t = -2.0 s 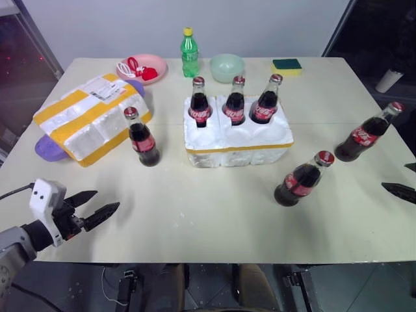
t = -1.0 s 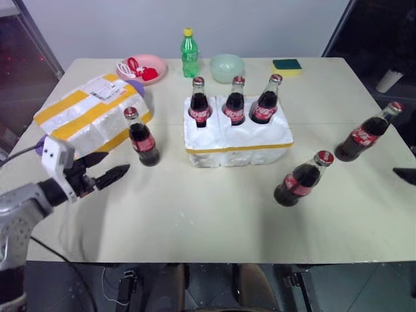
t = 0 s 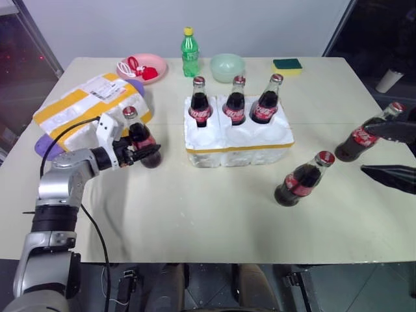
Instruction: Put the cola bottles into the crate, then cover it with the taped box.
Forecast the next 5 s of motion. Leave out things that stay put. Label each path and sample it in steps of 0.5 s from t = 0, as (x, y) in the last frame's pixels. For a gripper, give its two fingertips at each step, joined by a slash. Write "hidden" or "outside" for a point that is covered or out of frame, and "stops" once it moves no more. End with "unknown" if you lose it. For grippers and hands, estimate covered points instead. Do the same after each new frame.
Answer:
glass cola bottle: (143, 139) (176, 93) (201, 109) (203, 126) (203, 126) (203, 126) (203, 126) (203, 126) (202, 126) stops
glass cola bottle: (301, 181) (301, 181) (301, 181) (301, 181) (301, 181) (301, 181) (306, 176) (320, 90) (288, 102) (256, 115) (237, 122)
left gripper: (148, 135)/(161, 146) (182, 94)/(196, 107) (209, 113)/(218, 129) (207, 121)/(213, 144) (179, 156)/(175, 190) (197, 154)/(200, 187) (203, 153)/(206, 187) (198, 141)/(205, 172) (197, 139)/(204, 170) (196, 136)/(204, 167) (198, 134)/(206, 165)
right gripper: (364, 128)/(361, 168) (361, 132)/(352, 167) (358, 146)/(342, 176) (358, 153)/(335, 177) (328, 187)/(304, 205) (320, 176)/(295, 185) (308, 169)/(287, 177) (311, 91)/(286, 101) (329, 110)/(303, 118) (347, 128)/(320, 135) (374, 140)/(339, 144)

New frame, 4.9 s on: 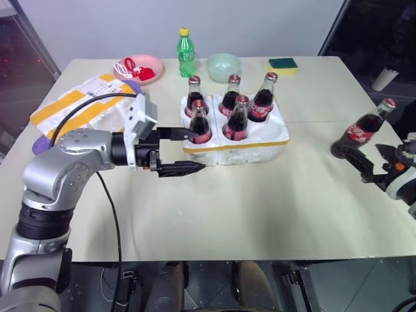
glass cola bottle: (361, 131) (355, 121) (348, 110) (332, 80) (299, 99) (266, 119) (270, 120) (273, 121) stops
white foam box with yellow tape: (89, 119) (86, 120) (83, 120) (82, 121) (83, 120) (84, 119) (87, 118) (89, 117) (87, 110) (129, 76) (220, 58)
left gripper: (198, 135)/(206, 166) (198, 132)/(207, 163) (198, 130)/(208, 160) (194, 127)/(205, 157) (181, 127)/(194, 155) (168, 126)/(183, 153) (55, 126)/(81, 143) (43, 134)/(58, 144) (43, 126)/(52, 132) (74, 87)/(80, 93) (152, 62)/(155, 71)
right gripper: (376, 144)/(341, 148) (365, 125)/(334, 130) (354, 106)/(327, 113) (333, 71)/(310, 78) (303, 89)/(282, 101) (273, 106)/(254, 124) (314, 111)/(301, 135) (325, 118)/(315, 149) (336, 121)/(324, 153) (346, 129)/(330, 156) (341, 128)/(324, 154)

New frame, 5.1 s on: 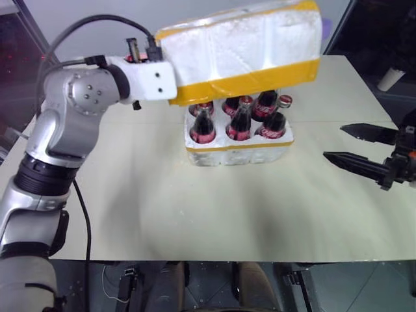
white foam box with yellow tape: (239, 54) (238, 62) (239, 60) (239, 65) (239, 65) (243, 67) (242, 67) (242, 67) (245, 68) (250, 70) (246, 70)
left gripper: (168, 57)/(170, 66) (170, 60)/(172, 69) (166, 60)/(170, 79) (169, 76)/(173, 89) (170, 94)/(173, 101) (165, 85)/(169, 98) (161, 72)/(168, 97) (161, 79)/(167, 99) (165, 84)/(171, 103) (177, 86)/(180, 98) (176, 90)/(179, 99)
right gripper: (340, 128)/(323, 153) (342, 125)/(322, 149) (335, 122)/(316, 144) (336, 119)/(316, 141) (336, 115)/(316, 136) (337, 111)/(316, 132) (337, 115)/(316, 135) (342, 114)/(321, 134) (344, 110)/(322, 130) (344, 113)/(323, 134) (345, 109)/(324, 129)

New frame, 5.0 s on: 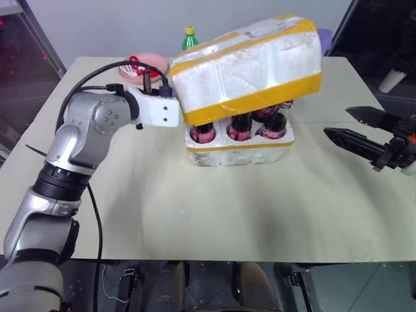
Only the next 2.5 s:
white foam box with yellow tape: (246, 70) (246, 72) (243, 70) (248, 82) (247, 92) (239, 103)
left gripper: (176, 90)/(179, 99) (176, 91)/(179, 99) (161, 75)/(164, 83) (170, 79)/(172, 87) (160, 89)/(166, 101) (136, 100)/(149, 121)
right gripper: (345, 109)/(324, 129) (344, 108)/(323, 127) (339, 112)/(319, 133) (336, 118)/(317, 138) (335, 123)/(316, 143) (337, 122)/(318, 144)

